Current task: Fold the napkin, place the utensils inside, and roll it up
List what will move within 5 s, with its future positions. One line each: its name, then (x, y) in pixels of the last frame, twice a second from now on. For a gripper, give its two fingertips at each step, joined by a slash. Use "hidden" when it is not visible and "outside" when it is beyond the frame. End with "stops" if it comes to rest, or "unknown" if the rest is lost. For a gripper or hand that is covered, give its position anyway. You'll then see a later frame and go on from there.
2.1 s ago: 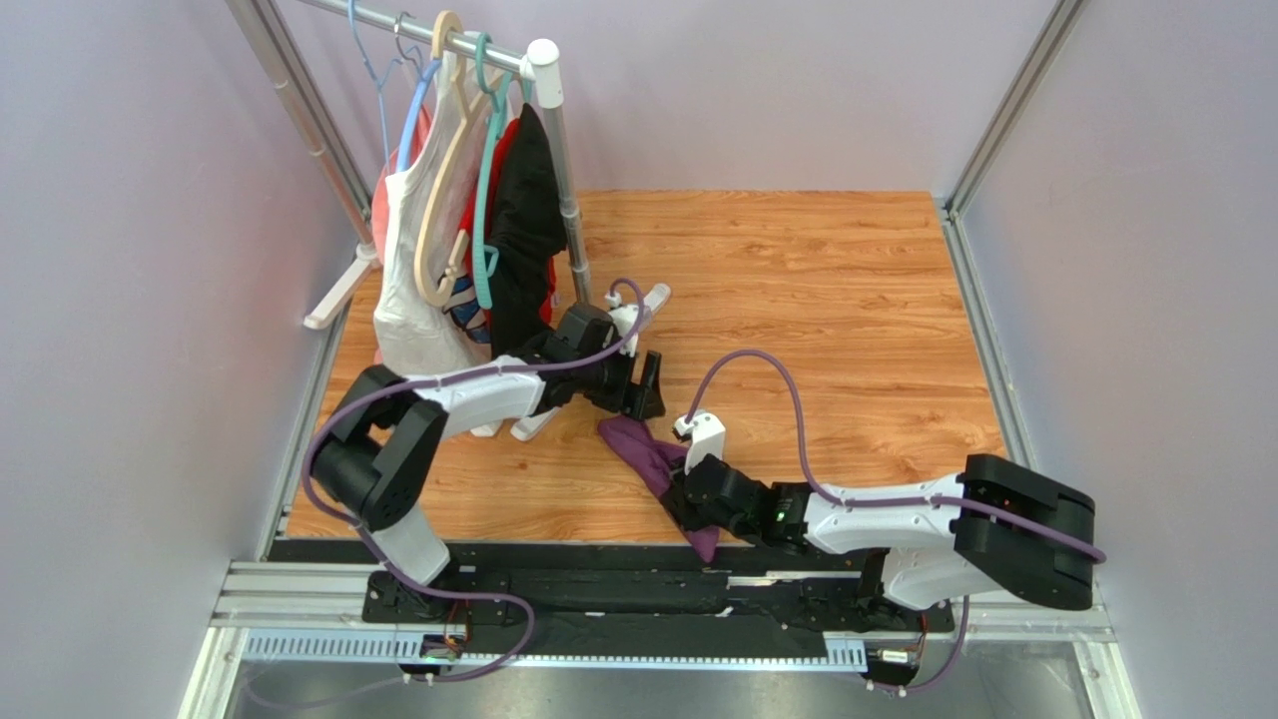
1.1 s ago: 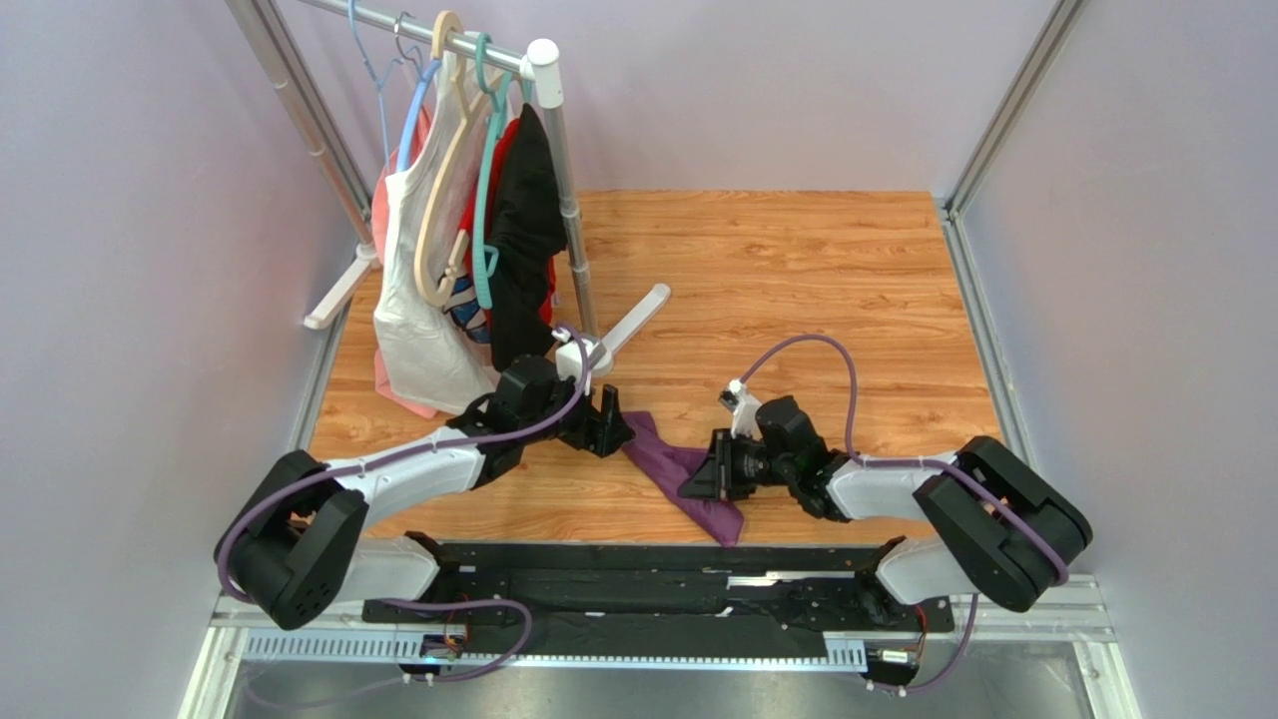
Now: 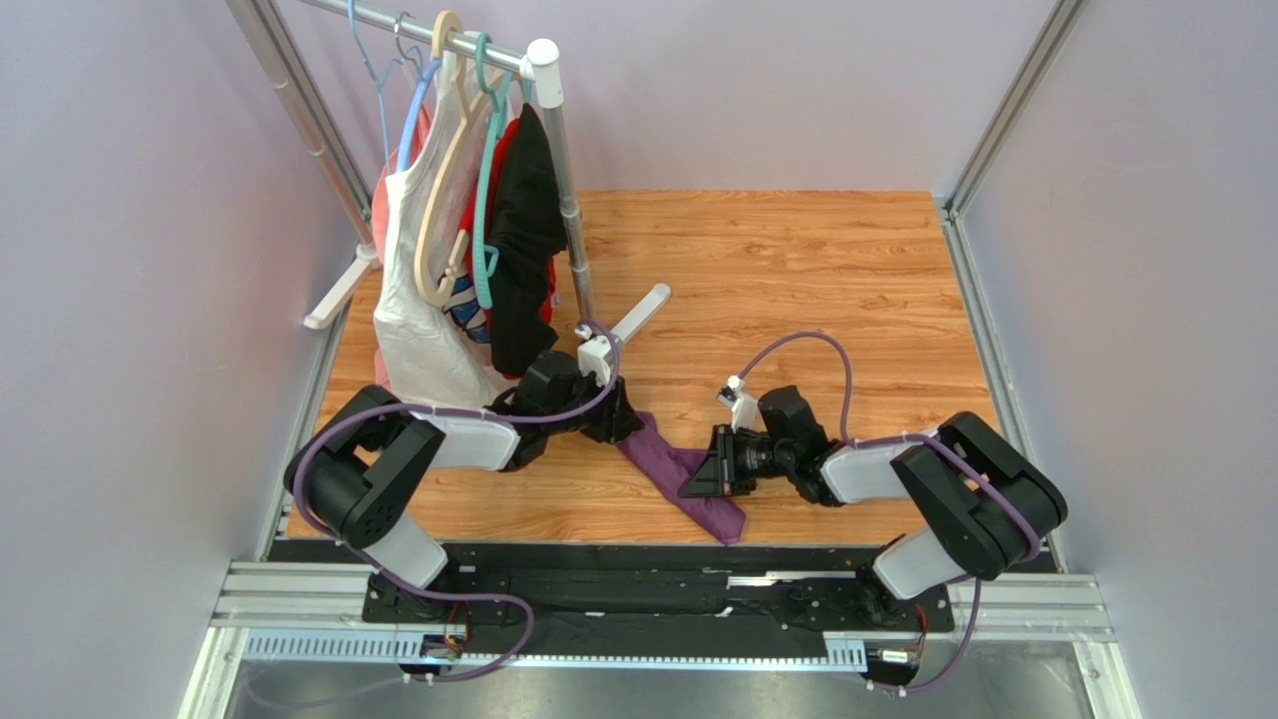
robot's left gripper: (634, 417)/(643, 422) (642, 423)/(642, 423) (647, 427)/(647, 427) (651, 430)/(651, 430) (651, 430)/(651, 430) (651, 431)/(651, 431) (628, 411)/(659, 433) (589, 411)/(629, 429) (606, 416)/(639, 432) (628, 425)/(645, 434) (642, 430)/(642, 430)
robot's right gripper: (682, 493)/(684, 493) (689, 494)/(709, 494) (705, 504)/(736, 500) (679, 505)/(712, 480) (676, 500)/(707, 473) (681, 514)/(707, 492) (680, 496)/(683, 494) (676, 501)/(681, 498) (677, 500)/(681, 499) (677, 500)/(680, 499) (676, 498)/(699, 491)

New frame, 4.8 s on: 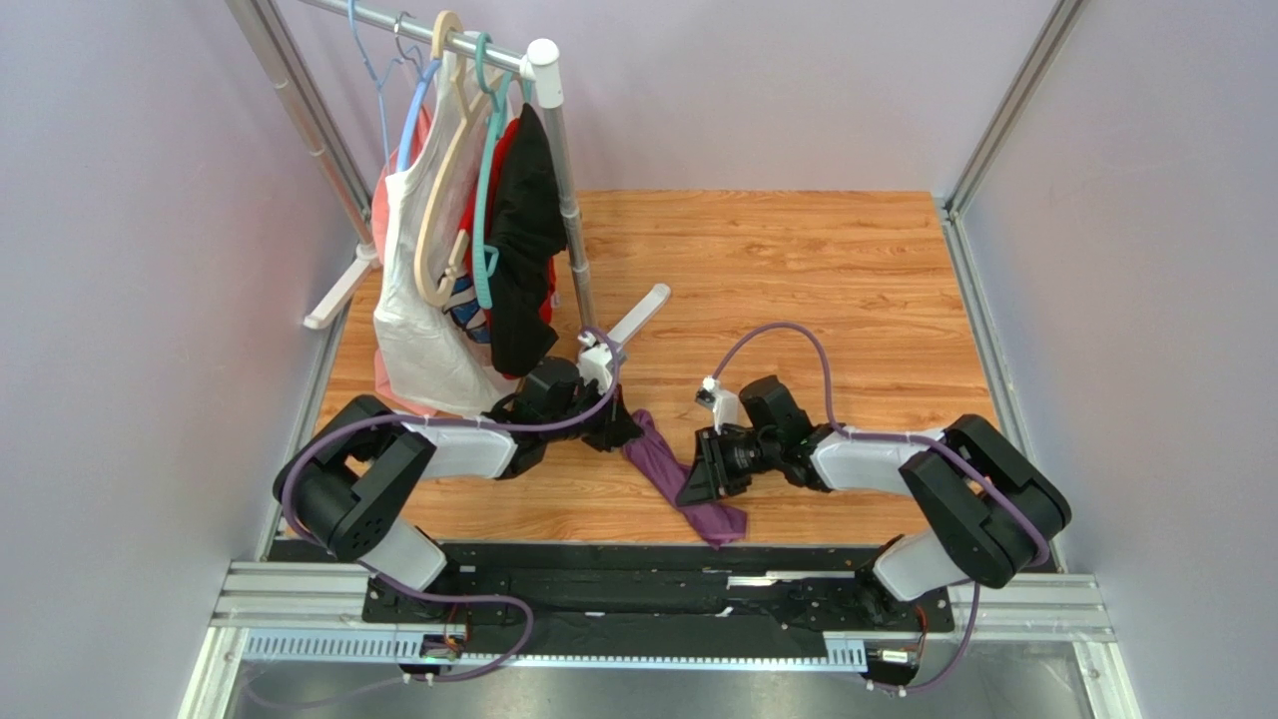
robot's left gripper: (642, 430)/(642, 430) (644, 431)/(644, 431) (645, 431)/(645, 431) (646, 431)/(646, 431) (645, 430)/(647, 431) (614, 407)/(645, 423) (611, 412)/(641, 428) (622, 420)/(647, 433) (643, 426)/(643, 426) stops
robot's right gripper: (677, 500)/(683, 499) (687, 489)/(721, 477) (669, 502)/(696, 477) (673, 498)/(691, 479) (678, 489)/(685, 482) (676, 484)/(682, 480) (677, 482)/(683, 479) (677, 484)/(681, 482) (675, 482)/(679, 481) (683, 485)/(704, 476) (673, 478)/(702, 455)

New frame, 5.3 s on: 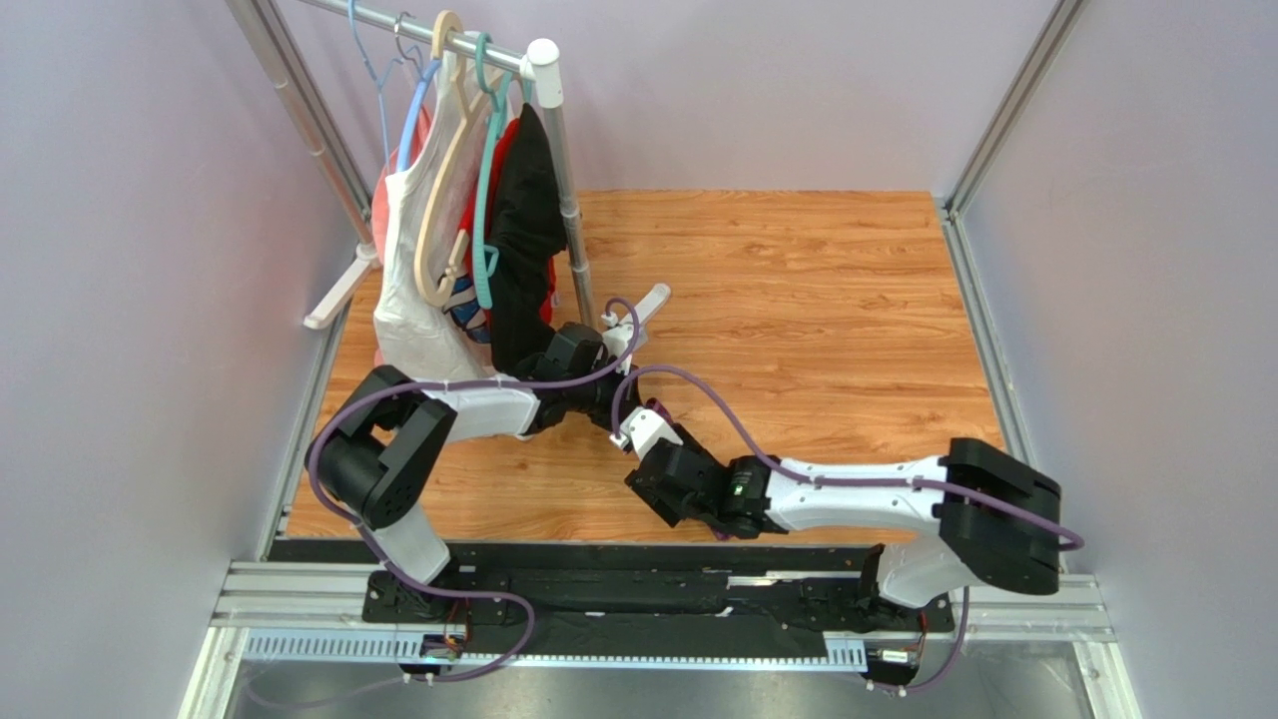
purple rolled napkin: (691, 471) (691, 471) (695, 471) (702, 471) (705, 471) (705, 471) (705, 471) (705, 469) (705, 469) (707, 469) (722, 464)
robot's left gripper: (649, 424)/(649, 424) (650, 425)/(650, 425) (634, 412)/(656, 423) (617, 416)/(642, 427) (632, 417)/(656, 427) (647, 421)/(658, 426) (660, 416)/(660, 416) (663, 415)/(663, 415) (662, 416)/(662, 416) (658, 414)/(665, 417) (627, 389)/(664, 402)
robot's right gripper: (662, 493)/(686, 467) (671, 480)/(690, 461) (679, 470)/(684, 466) (679, 472)/(683, 468) (680, 473)/(684, 470) (679, 472)/(683, 470) (677, 474)/(697, 464) (684, 478)/(717, 457) (674, 479)/(699, 454) (684, 474)/(701, 459) (696, 460)/(709, 453)

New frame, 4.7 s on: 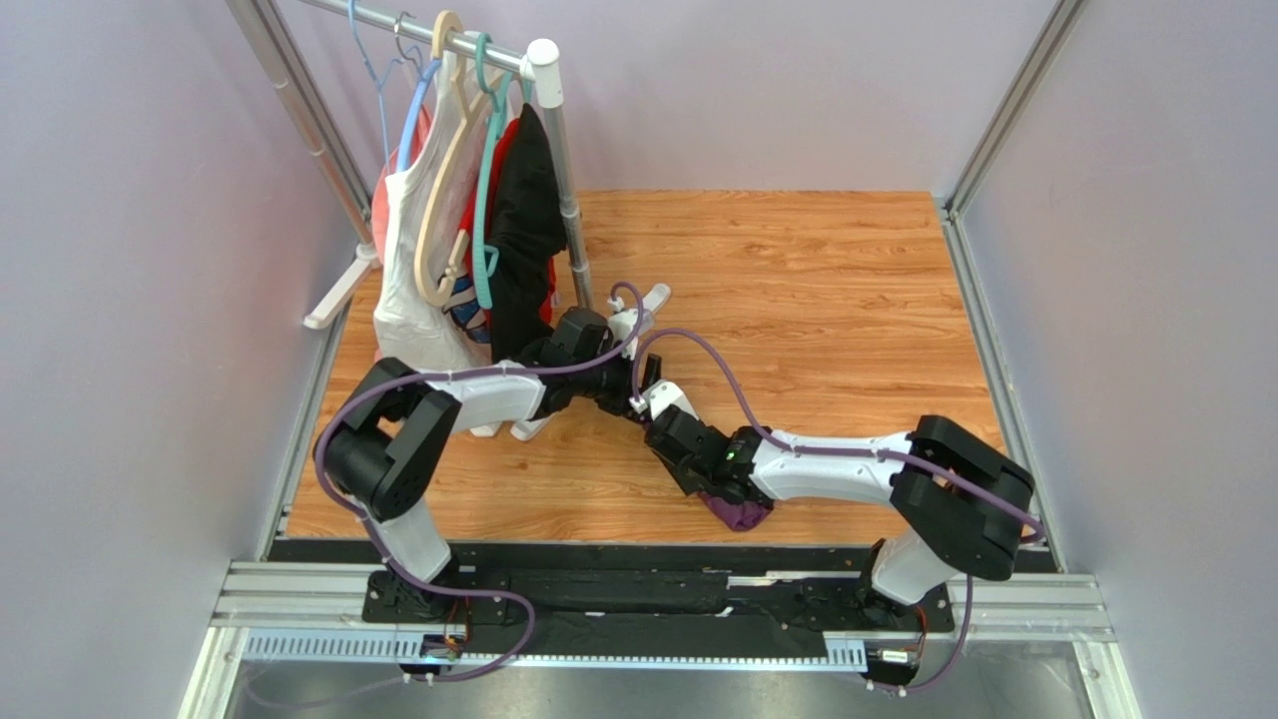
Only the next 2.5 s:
purple rolled napkin: (709, 467) (735, 461) (764, 428) (797, 380) (803, 371) (803, 372)
robot's left gripper: (642, 403)/(671, 415) (623, 390)/(660, 404) (616, 399)/(651, 416) (610, 407)/(643, 426) stops
robot's right gripper: (685, 469)/(698, 459) (716, 456)/(730, 451) (751, 420)/(764, 421) (792, 363)/(805, 366) (790, 359)/(820, 366) (793, 350)/(832, 358)

